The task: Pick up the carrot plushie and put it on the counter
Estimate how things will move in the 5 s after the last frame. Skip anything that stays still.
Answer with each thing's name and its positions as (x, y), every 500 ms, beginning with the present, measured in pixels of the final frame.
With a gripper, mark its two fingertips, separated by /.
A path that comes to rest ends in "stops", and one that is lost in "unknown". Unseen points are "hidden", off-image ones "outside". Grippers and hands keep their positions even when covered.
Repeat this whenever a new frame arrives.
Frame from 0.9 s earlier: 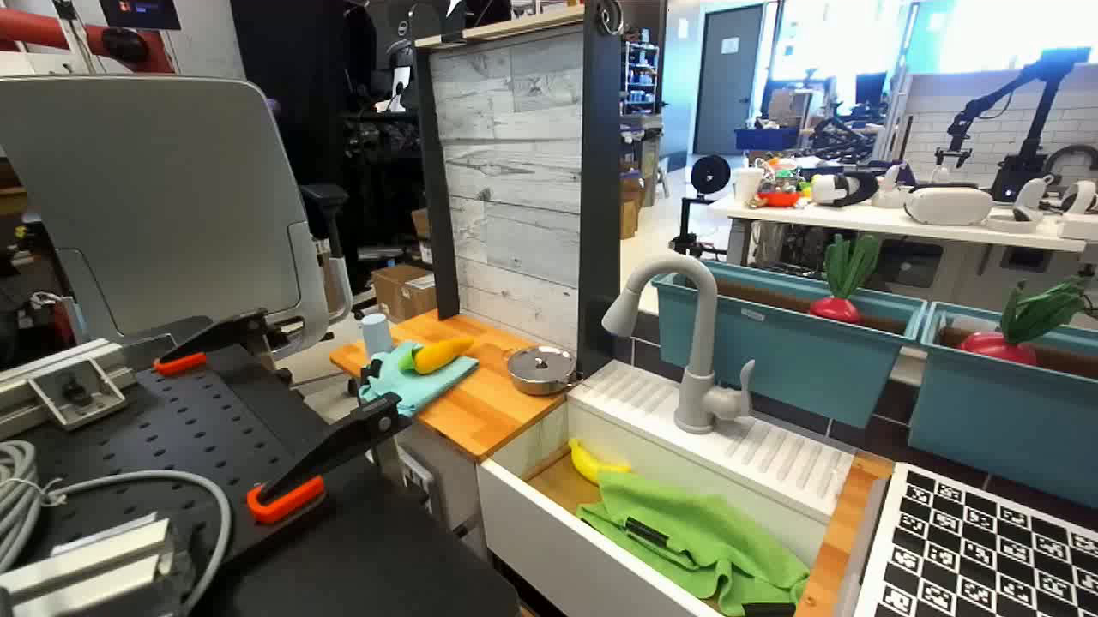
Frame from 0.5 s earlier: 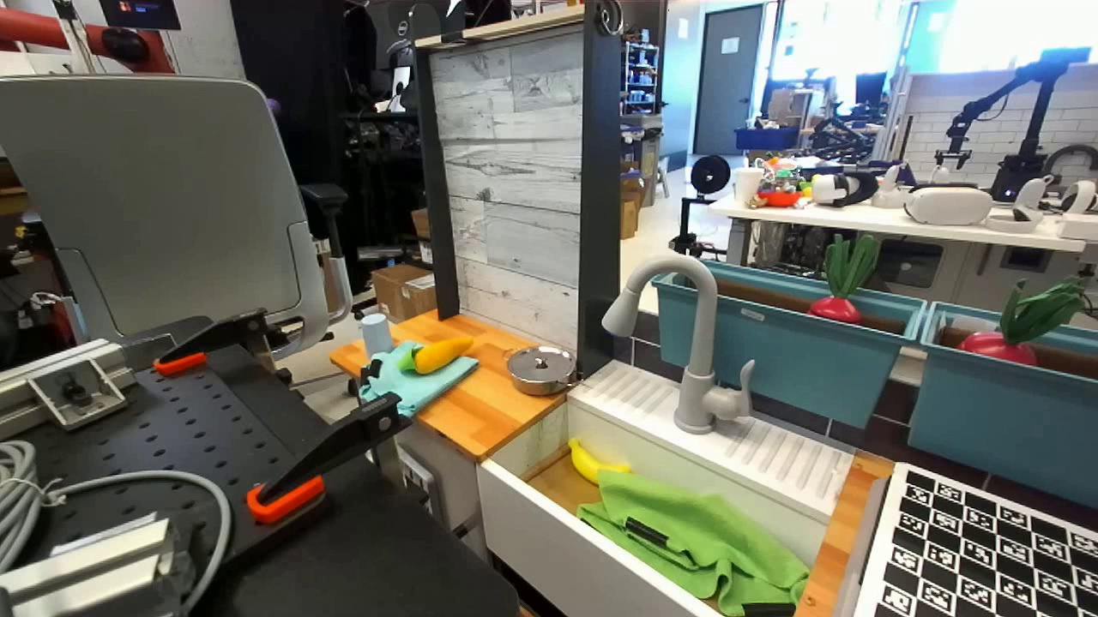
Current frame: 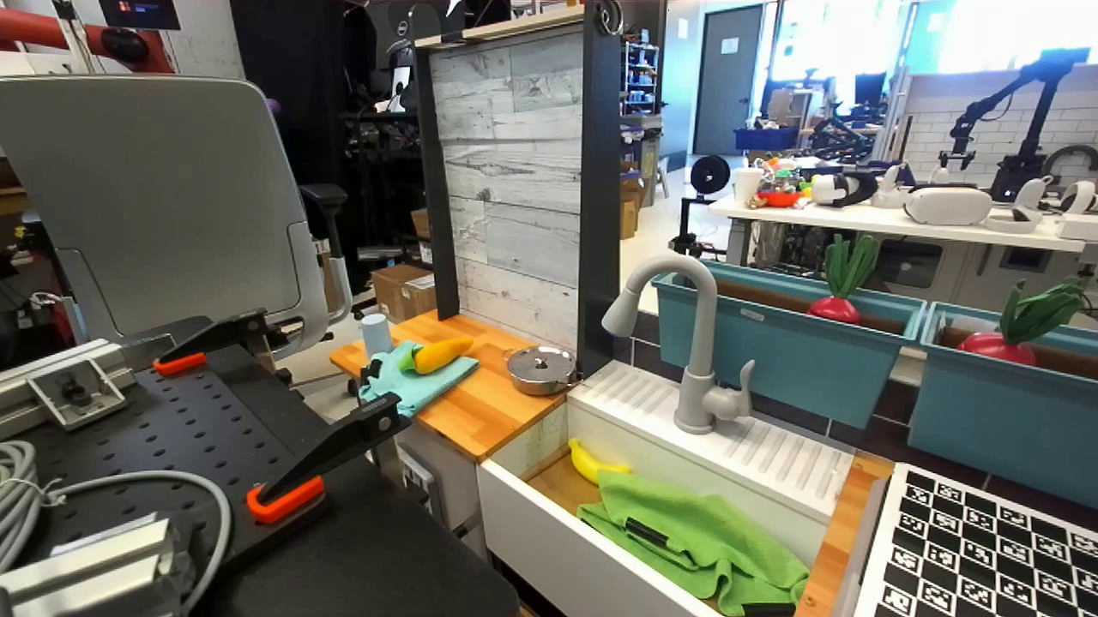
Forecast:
orange carrot plushie: (436, 355) (436, 355) (436, 355) (436, 355) (436, 355) (444, 355) (452, 356) (457, 356) (450, 339) (452, 320) (472, 316)
gripper: outside (354, 82)/(292, 94) (370, 225)/(319, 207) (414, 313)/(372, 288) (429, 351)/(390, 330) (434, 356)/(397, 340) (453, 365)/(426, 357) (452, 363)/(445, 361) (444, 352)/(440, 350) (436, 308)/(433, 306) (467, 302)/(466, 299)

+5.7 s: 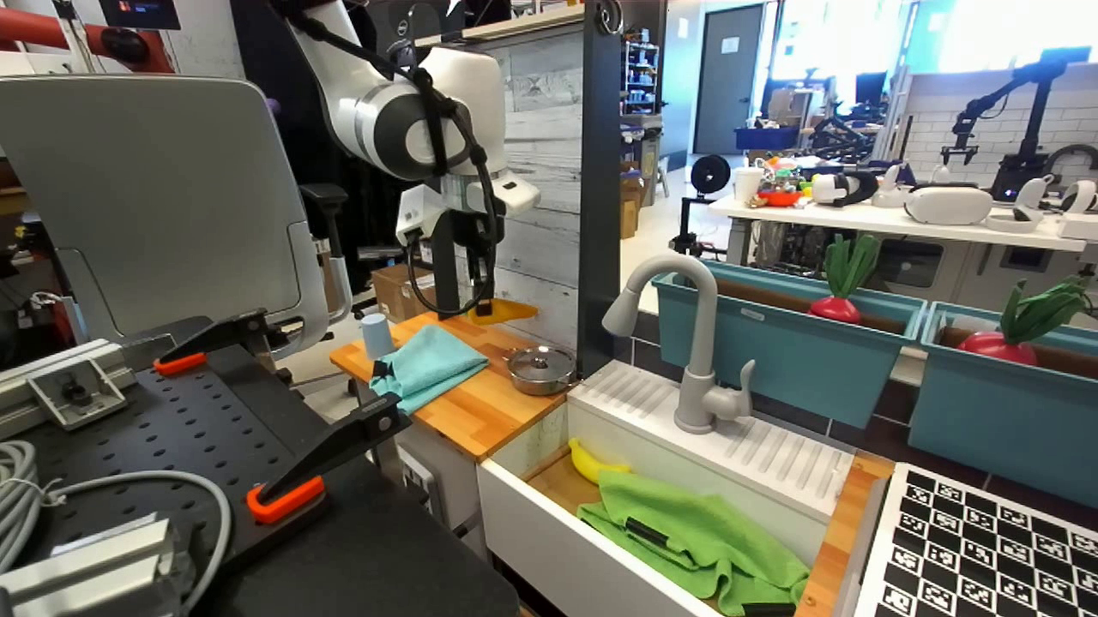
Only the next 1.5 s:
orange carrot plushie: (499, 310) (500, 326) (505, 338) (506, 339)
gripper: (484, 314)/(483, 310) (484, 328)/(484, 325) (489, 340)/(488, 335) (490, 341)/(485, 321)

